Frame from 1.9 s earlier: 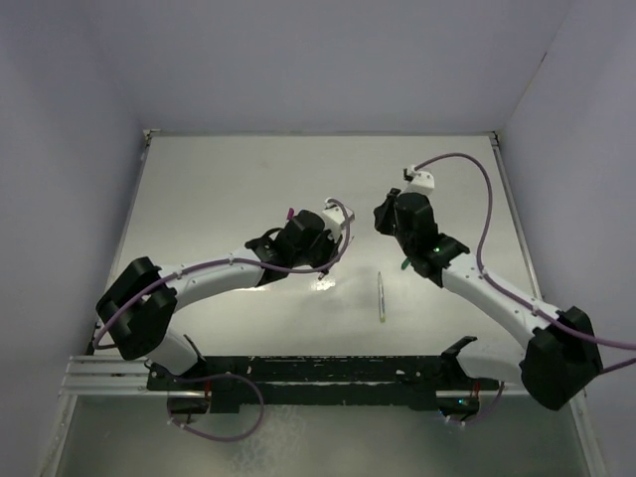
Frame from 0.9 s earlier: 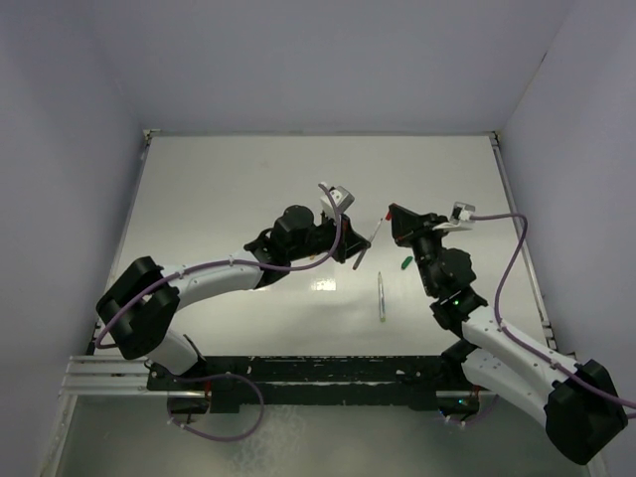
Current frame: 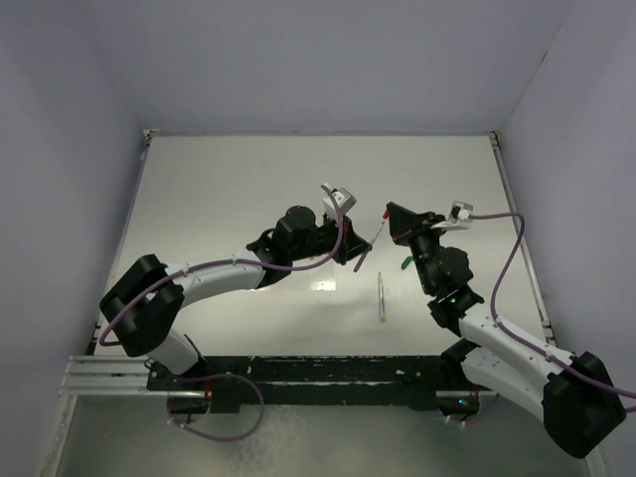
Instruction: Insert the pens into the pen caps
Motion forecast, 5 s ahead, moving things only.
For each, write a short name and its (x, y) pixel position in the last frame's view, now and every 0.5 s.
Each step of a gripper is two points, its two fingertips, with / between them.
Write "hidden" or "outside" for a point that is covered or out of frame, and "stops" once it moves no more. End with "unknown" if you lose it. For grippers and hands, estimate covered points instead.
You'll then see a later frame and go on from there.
white pen with red tip: (369, 245) (369, 245) (369, 245) (369, 245) (368, 245) (366, 243) (362, 241) (356, 238) (348, 232) (336, 236) (330, 243)
red pen cap: (386, 214) (385, 214) (384, 214) (383, 215) (380, 219) (375, 220) (369, 217) (364, 214) (356, 209) (344, 215) (339, 224)
robot's left gripper: (371, 246)/(371, 246) (371, 246)/(371, 246) (370, 245)/(370, 245) (370, 245)/(370, 245) (370, 240)/(370, 240) (371, 237)/(371, 237) (365, 233)/(365, 233) (357, 233)/(357, 233) (352, 211)/(352, 211) (334, 238)/(334, 238) (331, 241)/(332, 241)
robot's right gripper: (391, 203)/(393, 204) (391, 203)/(393, 204) (391, 203)/(393, 204) (387, 204)/(389, 205) (382, 207)/(384, 208) (377, 212)/(379, 212) (367, 210)/(369, 210) (362, 214)/(363, 214) (360, 214)/(370, 214) (388, 203)/(407, 206) (392, 224)/(411, 228)

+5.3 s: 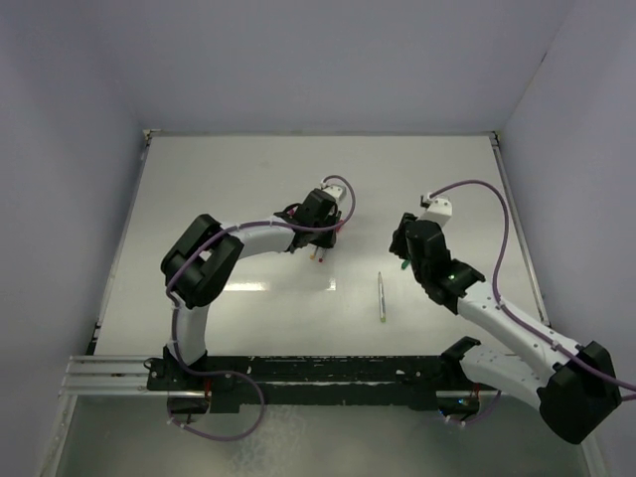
white pen with green tip: (382, 297) (382, 297) (382, 297) (382, 296) (384, 293) (380, 244) (375, 236) (368, 234) (366, 233) (361, 234) (352, 243)
robot's left gripper: (330, 239)/(334, 241) (332, 228)/(338, 230) (330, 227)/(336, 229) (332, 228)/(338, 230) (332, 229)/(338, 231) (346, 240)/(353, 244) (362, 241)/(369, 246) (364, 240)/(369, 244) (365, 242)/(368, 244) (365, 242)/(365, 242) (348, 249)/(348, 249)
robot's right gripper: (395, 232)/(408, 235) (380, 260)/(391, 260) (376, 274)/(386, 273) (378, 285)/(382, 285) (382, 281)/(382, 281) (382, 230)/(382, 230) (379, 224)/(379, 224) (371, 220)/(371, 220) (368, 220)/(368, 220) (366, 222)/(376, 223) (397, 242)/(411, 248)

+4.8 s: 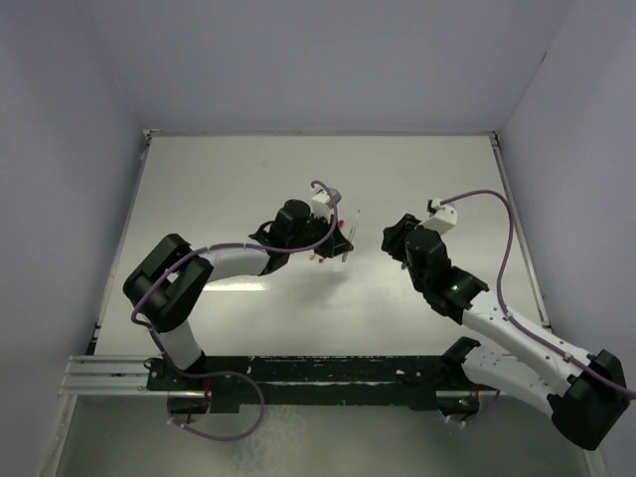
white pen with green tip: (351, 236) (355, 258) (353, 263) (354, 263) (354, 264) (355, 264) (362, 261) (371, 256) (377, 253) stops
green pen cap: (406, 262) hidden hidden (406, 262) (406, 262) (406, 262) (403, 243) (401, 218) (399, 217) (395, 217) (394, 217)
robot's left gripper: (352, 247)/(352, 247) (352, 268)/(352, 268) (349, 274)/(349, 274) (349, 274)/(349, 274) (352, 275)/(352, 275) (352, 275)/(352, 275) (352, 276)/(352, 276) (368, 267)/(368, 267) (377, 261)/(377, 261) stops
robot's right gripper: (387, 229)/(400, 233) (413, 257)/(425, 264) (407, 261)/(417, 266) (405, 255)/(414, 259) (404, 254)/(411, 258) (404, 255)/(409, 258) (403, 252)/(403, 252) (405, 207)/(405, 207) (404, 208)/(404, 208) stops

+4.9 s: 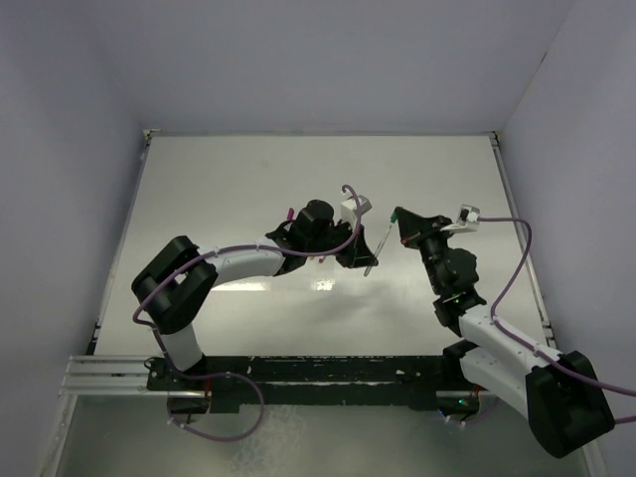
robot's right gripper: (399, 208)/(399, 208) (398, 209)/(398, 209) (398, 211)/(398, 211) (398, 211)/(398, 211) (397, 212)/(397, 212) (395, 212)/(395, 212) (395, 212)/(395, 212) (395, 212)/(395, 212) (395, 211)/(395, 211) (392, 212)/(392, 212) (389, 218)/(389, 218)

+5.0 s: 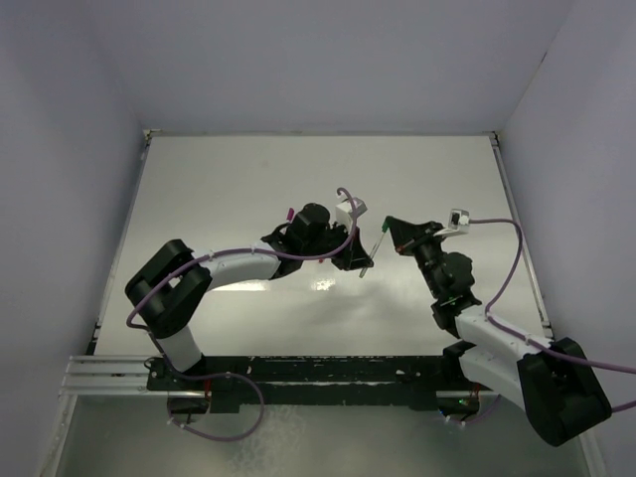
white pen with green tip: (373, 252) (371, 248) (364, 248) (357, 247) (351, 244) (343, 214) hidden hidden (309, 231) stops
green pen cap: (386, 226) (380, 226) (371, 226) (362, 226) (358, 223) (348, 193) hidden hidden hidden hidden hidden
robot's left gripper: (372, 263)/(372, 263) (373, 255)/(373, 255) (367, 254)/(367, 254) (358, 253)/(358, 253) (353, 252)/(353, 252) (345, 220)/(345, 220) (320, 223)/(320, 223) (308, 235)/(308, 235) (308, 239)/(308, 239) stops
robot's right gripper: (390, 217)/(390, 217) (382, 220)/(382, 220) (373, 220)/(373, 220) (363, 223)/(363, 223) (361, 221)/(361, 221) (360, 227)/(374, 230) (388, 221)/(403, 224) (391, 230)/(406, 234) (390, 233)/(404, 237) stops

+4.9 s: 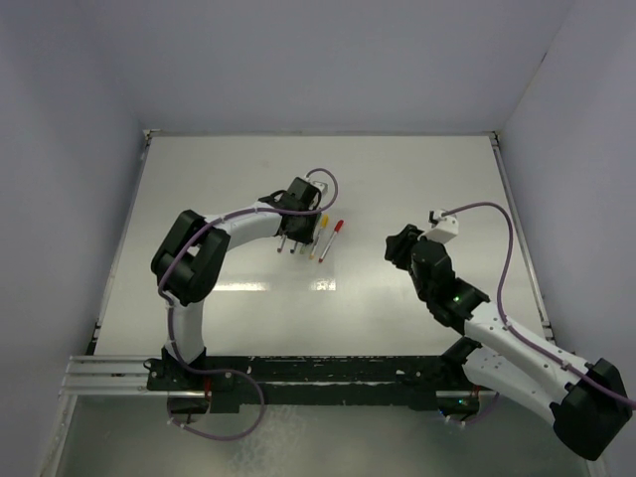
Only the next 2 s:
robot's left gripper: (308, 240)/(311, 241) (311, 233)/(315, 234) (291, 197)/(297, 198) (245, 198)/(252, 197) (236, 188)/(247, 188)
robot's right gripper: (389, 237)/(403, 241) (388, 237)/(403, 241) (408, 232)/(425, 238) (458, 229)/(479, 244) (461, 229)/(484, 246)

